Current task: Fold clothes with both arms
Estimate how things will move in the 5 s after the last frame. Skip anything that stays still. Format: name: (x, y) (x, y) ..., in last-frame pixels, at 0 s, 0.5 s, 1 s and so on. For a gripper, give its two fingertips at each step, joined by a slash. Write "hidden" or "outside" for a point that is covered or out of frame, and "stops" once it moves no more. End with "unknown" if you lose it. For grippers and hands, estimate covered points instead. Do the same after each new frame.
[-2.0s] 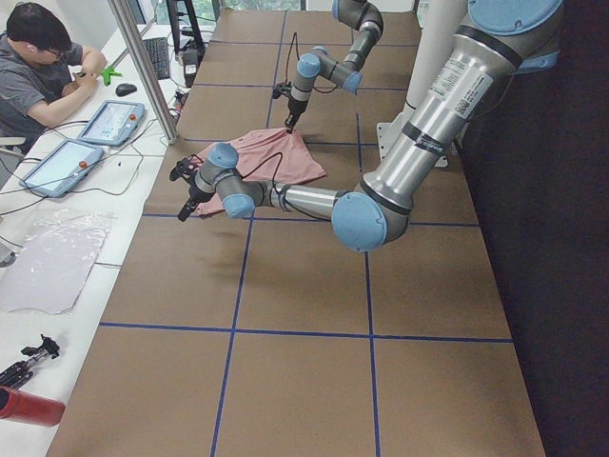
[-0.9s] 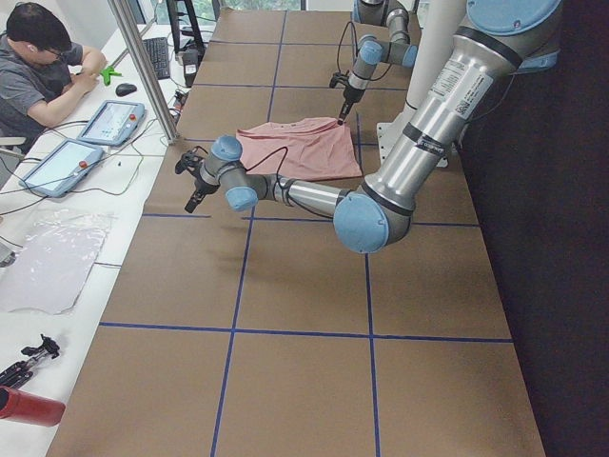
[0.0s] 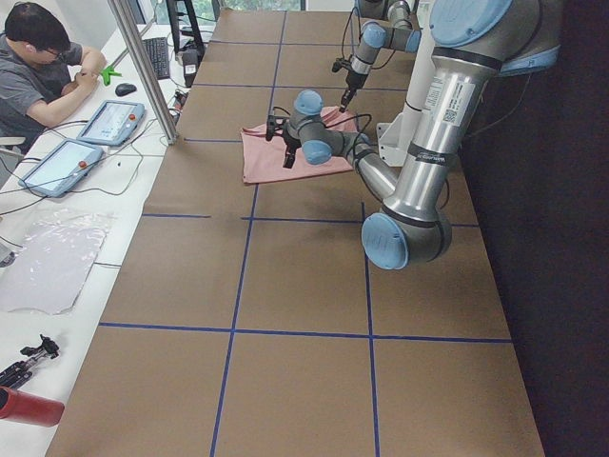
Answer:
robot's left gripper: (283, 167)/(286, 147) (340, 164)/(336, 144) (366, 168)/(361, 159) (372, 168)/(367, 159) (371, 166)/(366, 158) (370, 166)/(366, 157) (370, 166)/(366, 158) (369, 165)/(366, 158) (367, 164)/(367, 162) (367, 162)/(367, 161) (369, 167)/(366, 160)

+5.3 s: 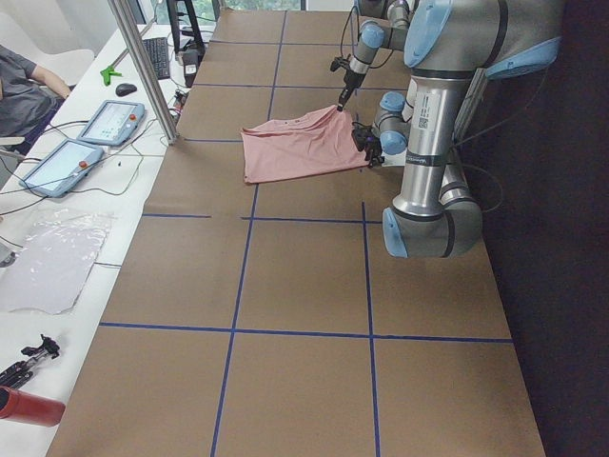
pink cloth: (304, 147) (304, 147) (304, 145) (307, 141) (309, 136) (320, 137) (318, 139) (313, 142) stops
robot's left gripper: (370, 167)/(367, 160) (369, 165)/(367, 160) (367, 162)/(367, 161) (363, 150)/(363, 149) (364, 121)/(364, 121) (361, 113)/(361, 112) (334, 126)/(334, 126) (304, 136)/(304, 135) (262, 160)/(263, 152) (251, 162)/(257, 145) (232, 166)/(246, 150)
robot's right gripper: (338, 110)/(338, 110) (338, 110)/(338, 110) (338, 110)/(338, 110) (338, 110)/(338, 110) (347, 87)/(347, 87) (351, 81)/(352, 81) (333, 95)/(333, 95) (306, 104)/(306, 104) (268, 118)/(272, 113) (254, 107)/(260, 96) (258, 64)/(259, 52)

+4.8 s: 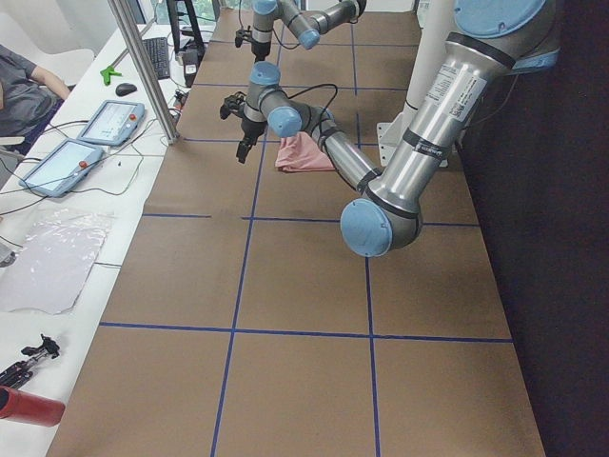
robot's left gripper: (242, 162)/(252, 146) (204, 191)/(226, 176) (201, 268)/(224, 245) (236, 307)/(253, 277) (250, 309)/(264, 278) (253, 314)/(267, 282) (253, 325)/(267, 292) (249, 330)/(263, 297) stops
robot's right gripper: (256, 84)/(259, 72) (263, 26)/(260, 15) (288, 8)/outside (304, 10)/(304, 2) stops

